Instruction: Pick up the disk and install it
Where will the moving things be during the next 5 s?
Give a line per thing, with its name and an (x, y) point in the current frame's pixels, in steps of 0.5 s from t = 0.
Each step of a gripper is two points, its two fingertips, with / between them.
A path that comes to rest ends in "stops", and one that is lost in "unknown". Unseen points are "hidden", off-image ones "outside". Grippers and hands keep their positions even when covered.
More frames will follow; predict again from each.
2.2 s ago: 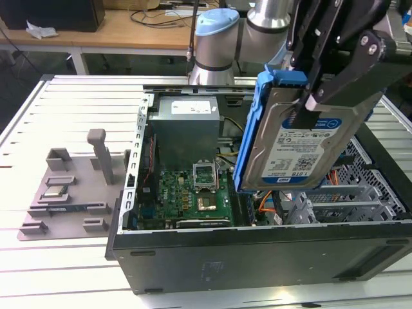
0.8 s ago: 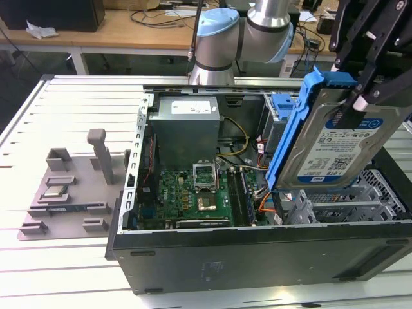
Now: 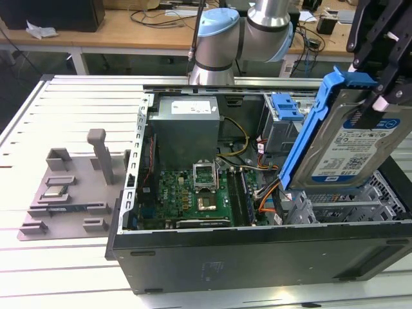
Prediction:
hard drive in blue caddy: (357, 134) (367, 134) (378, 135) (389, 135) (393, 138) (391, 143) (390, 148) (387, 151) (385, 153) (383, 154) (382, 155)
black two-finger gripper: (363, 127)/(355, 112) (374, 128)/(365, 112) (386, 128)/(376, 113) (399, 129)/(388, 113) (403, 132)/(392, 117) (401, 138)/(391, 123) (399, 143)/(389, 128) (396, 146)/(386, 131) (392, 149)/(383, 135) (390, 150)/(381, 135) (388, 150)/(379, 136)

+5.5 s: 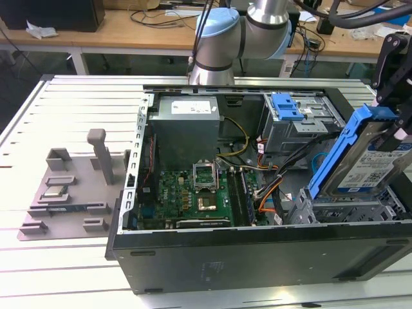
hard drive in blue caddy: (380, 156) (372, 162) (364, 169) (357, 175) (339, 194) (327, 207) stops
black two-finger gripper: (386, 151)/(377, 137) (376, 159)/(369, 145) (368, 168)/(361, 154) (360, 177)/(354, 164) (359, 179)/(346, 163) (357, 177)/(344, 163) (354, 172)/(349, 166) (355, 169)/(352, 165) (363, 160)/(360, 156) (355, 156)/(351, 152) (350, 158)/(346, 153)

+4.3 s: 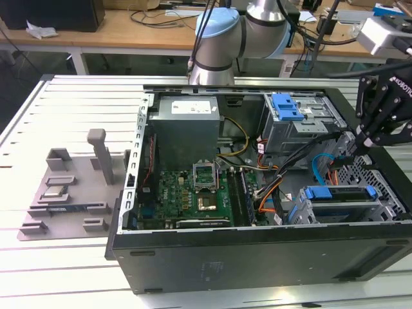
red-orange power cable with black plug: (334, 174) (334, 174) (334, 174) (334, 174) (334, 174) (334, 174) (334, 173) (335, 173) (340, 174) (343, 176) (345, 177)
black two-finger gripper: (357, 155)/(353, 151) (352, 157)/(348, 153) (351, 160)/(344, 152) (353, 162)/(341, 149) (352, 166)/(339, 155) (350, 169)/(336, 160) (347, 169)/(337, 162) (346, 169)/(341, 164) (353, 178)/(348, 174) (356, 184)/(352, 180) (357, 187)/(353, 183)

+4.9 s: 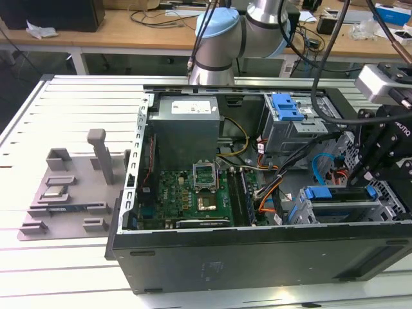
black two-finger gripper: (357, 187)/(353, 182) (358, 189)/(354, 184) (358, 190)/(354, 185) (359, 191)/(355, 186) (361, 189)/(357, 184) (359, 189)/(356, 184) (358, 190)/(354, 186) (358, 192)/(354, 187) (359, 191)/(355, 186) (362, 186)/(358, 181) (367, 174)/(363, 170)

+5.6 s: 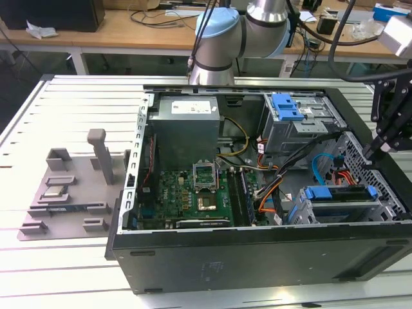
blue SATA data cable: (326, 164) (326, 164) (325, 164) (325, 164) (325, 164) (325, 165) (326, 168) (327, 171) stops
black two-finger gripper: (373, 160)/(370, 156) (365, 162)/(361, 157) (357, 165)/(353, 158) (349, 167)/(345, 159) (341, 169)/(336, 161) (340, 172)/(336, 164) (341, 177)/(337, 171) (343, 185)/(339, 180) (344, 189)/(340, 183) (346, 189)/(342, 184) (348, 189)/(344, 184)

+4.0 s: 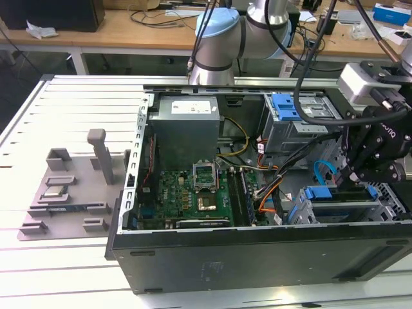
black two-finger gripper: (344, 189)/(340, 183) (346, 189)/(342, 184) (348, 189)/(344, 184) (348, 189)/(344, 184) (349, 188)/(345, 183) (349, 188)/(345, 183) (348, 189)/(344, 183) (347, 190)/(343, 185) (347, 189)/(343, 184) (349, 185)/(345, 180) (351, 182)/(347, 176)

